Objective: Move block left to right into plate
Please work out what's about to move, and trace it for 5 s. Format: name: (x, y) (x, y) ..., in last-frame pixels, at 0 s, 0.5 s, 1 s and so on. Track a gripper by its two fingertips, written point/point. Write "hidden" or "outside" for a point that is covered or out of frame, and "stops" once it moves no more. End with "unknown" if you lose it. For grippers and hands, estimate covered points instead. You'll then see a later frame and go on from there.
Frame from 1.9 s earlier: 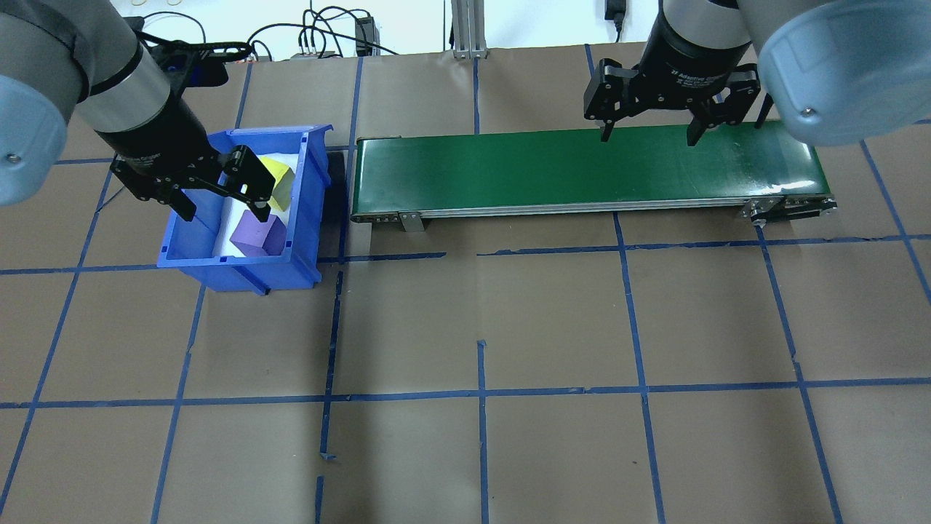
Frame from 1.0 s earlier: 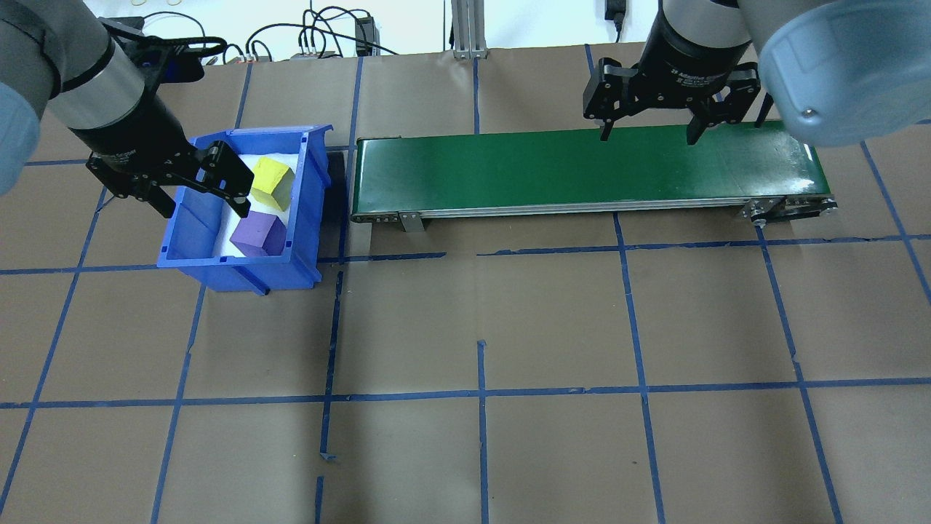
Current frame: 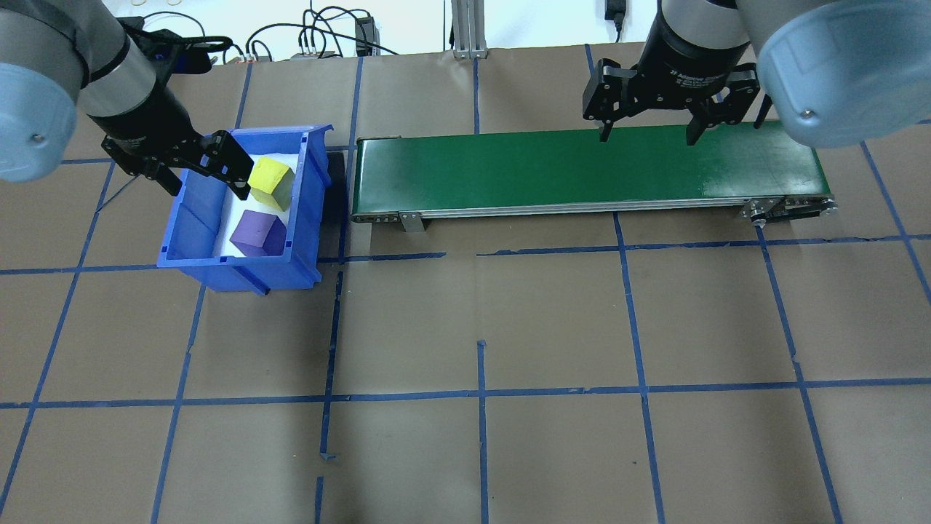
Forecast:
purple cube: (259, 234) (259, 234) (259, 234) (259, 234) (259, 234) (258, 231) (258, 163) (333, 150) (384, 155) (402, 163) (420, 164)
robot's left gripper: (181, 191)/(245, 195) (186, 192)/(242, 199) (207, 214)/(259, 219) (223, 232)/(272, 236) (238, 242)/(271, 245) (246, 235)/(267, 237) (240, 171)/(266, 177) (322, 147)/(348, 154) (357, 156)/(405, 168) (354, 154)/(403, 163) (267, 137)/(324, 145)

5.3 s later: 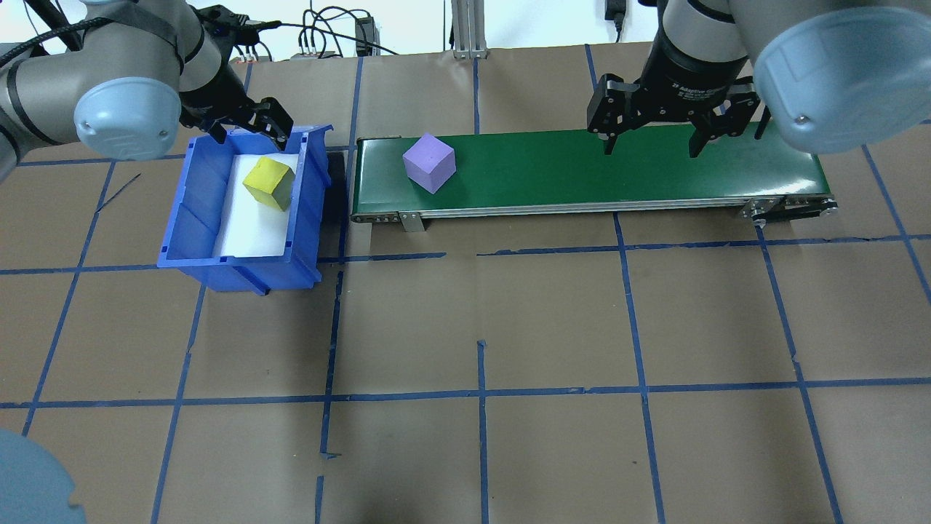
purple cube: (429, 163) (438, 162) (467, 161) (484, 160) (503, 159) (523, 159) (537, 157) (557, 157) (579, 156) (591, 156) (606, 154)
yellow cube: (269, 183) (269, 183) (269, 183) (268, 183) (255, 145) (316, 109) (374, 113) (398, 134) (420, 154) (431, 153) (446, 153)
robot's left gripper: (229, 139)/(285, 146) (219, 150)/(270, 160) (242, 176)/(287, 185) (262, 189)/(281, 193) (242, 150)/(263, 155) (297, 106)/(320, 112) (374, 126)/(400, 130) (372, 150)/(421, 159) (327, 150)/(382, 161) (210, 185)/(280, 191) (186, 203)/(261, 208)
robot's right gripper: (609, 148)/(689, 151) (654, 125)/(733, 125) (733, 99)/(808, 99) (783, 102)/(843, 105) (755, 130)/(801, 132) (733, 157)/(776, 161) (720, 157)/(761, 162) (716, 150)/(758, 157) (715, 149)/(757, 156) (714, 149)/(755, 156) (708, 145)/(749, 148)

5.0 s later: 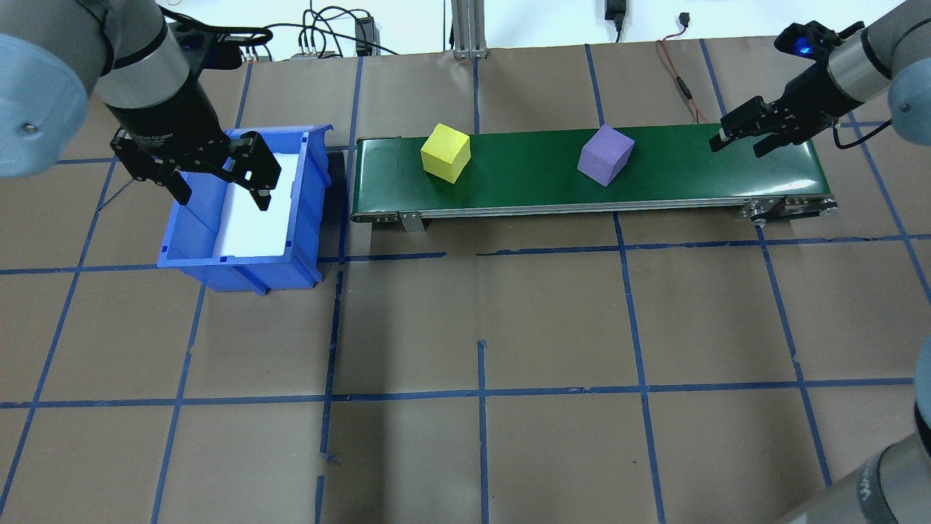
purple cube: (605, 154) (634, 154) (656, 152) (676, 151) (693, 152) (703, 154) (800, 145) (889, 160) hidden hidden hidden
yellow cube: (445, 153) (473, 152) (495, 151) (514, 150) (532, 148) (545, 148) (572, 147) (586, 147) (612, 146) (631, 144) (652, 143)
robot's right gripper: (709, 145)/(750, 148) (687, 142)/(729, 142) (673, 148)/(713, 136) (668, 157)/(703, 134) (679, 167)/(697, 152) (703, 156)/(718, 144) (784, 148)/(803, 138) outside outside outside outside

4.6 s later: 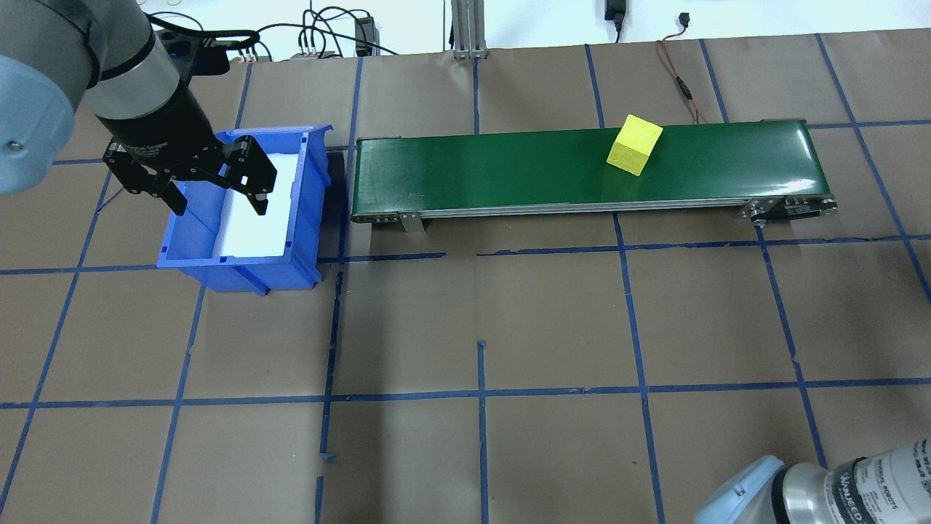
yellow cube: (634, 144) (655, 143) (675, 143) (694, 142) (715, 141) (735, 141) (733, 140) (735, 140) (772, 140) (854, 169) hidden
robot's right gripper: outside outside outside (836, 142)/(886, 143) (753, 131)/(802, 143) (726, 123)/(771, 140) (707, 128)/(746, 145) (713, 139)/(734, 147) (751, 143)/(776, 146) (847, 182)/(875, 181) outside

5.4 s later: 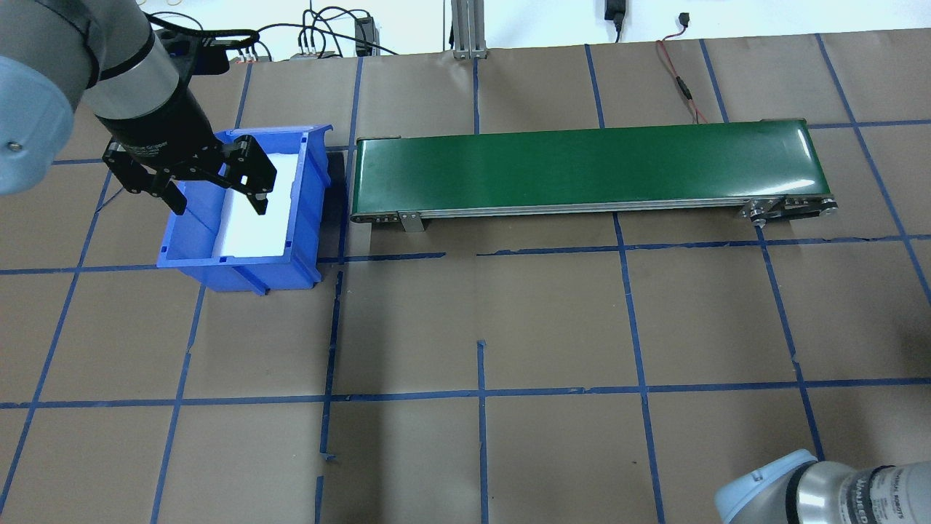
robot's right gripper: outside outside outside outside outside (783, 163)/(857, 154) (668, 168)/(747, 166) (634, 162)/(716, 166) stops

